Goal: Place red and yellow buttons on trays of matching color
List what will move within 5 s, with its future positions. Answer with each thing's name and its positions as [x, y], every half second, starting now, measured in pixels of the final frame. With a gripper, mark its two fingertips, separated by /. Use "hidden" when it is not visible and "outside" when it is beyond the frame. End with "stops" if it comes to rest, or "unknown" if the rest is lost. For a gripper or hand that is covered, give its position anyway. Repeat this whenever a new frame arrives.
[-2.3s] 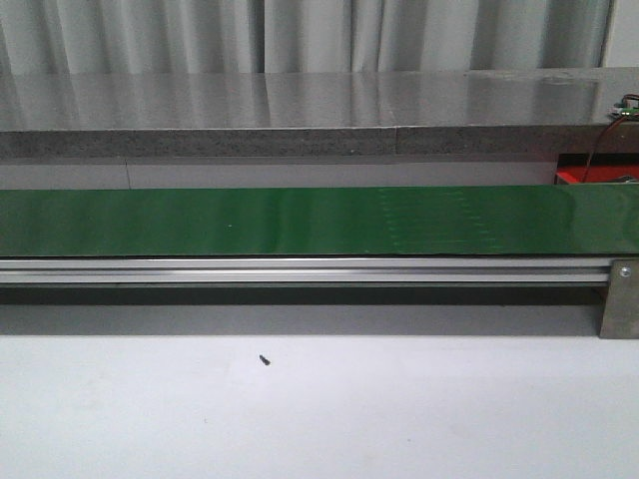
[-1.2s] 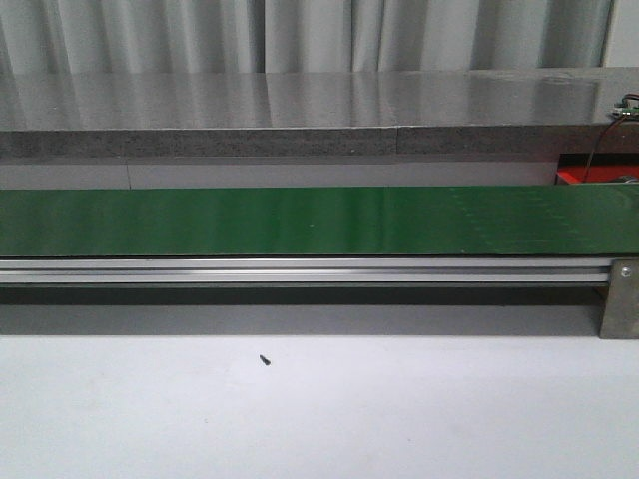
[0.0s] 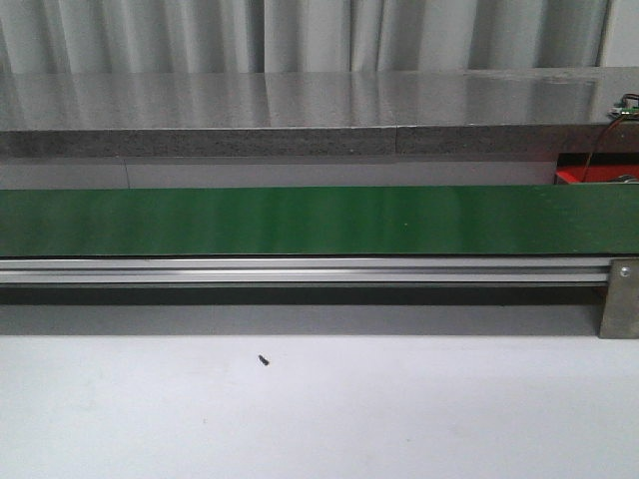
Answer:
yellow push button: hidden hidden hidden [6, 189] [29, 180] [66, 179] [104, 179] [142, 178] [178, 178] [215, 178] [251, 178]

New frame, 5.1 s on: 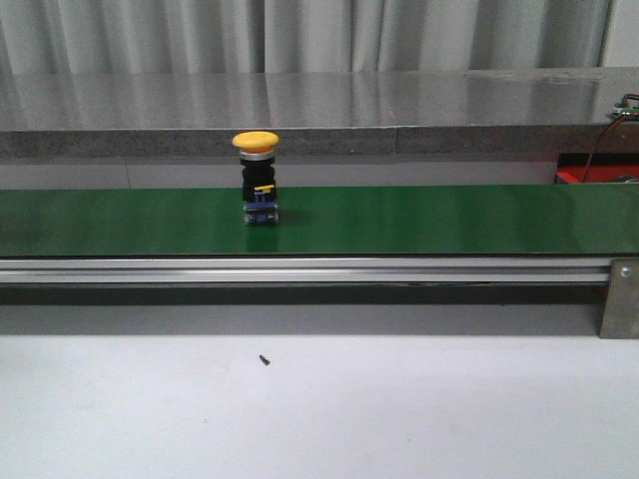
yellow push button: [259, 178] [297, 178] [335, 177] [374, 176] [413, 176] [452, 175] [492, 174] [545, 160] hidden hidden hidden
yellow push button: hidden hidden [4, 186] [39, 184] [75, 184] [113, 183] [152, 183] [189, 183] [228, 183] [266, 182] [306, 181]
robot's right gripper: outside outside outside outside outside [616, 62]/outside [479, 126]/[546, 125] [496, 181]/[531, 179] outside outside outside

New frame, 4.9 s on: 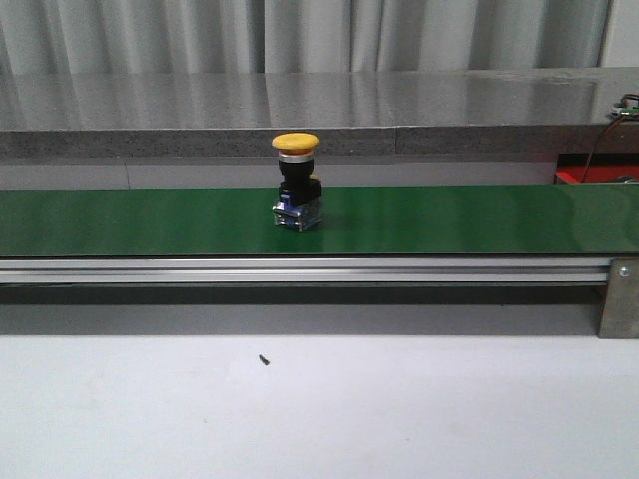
yellow push button: [298, 182] [337, 181] [376, 181] [415, 180] [471, 169] hidden hidden hidden hidden hidden hidden
robot's right gripper: outside outside [488, 161]/[553, 159] [397, 158]/[455, 157] [434, 176]/[465, 174] outside outside outside outside outside outside

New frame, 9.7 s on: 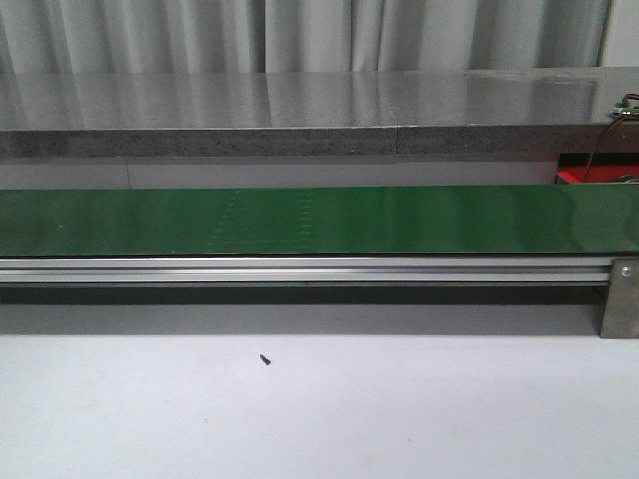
red push button: hidden hidden hidden hidden [38, 185] [75, 184] [112, 184] [150, 183] [189, 183] [229, 183] [268, 183]

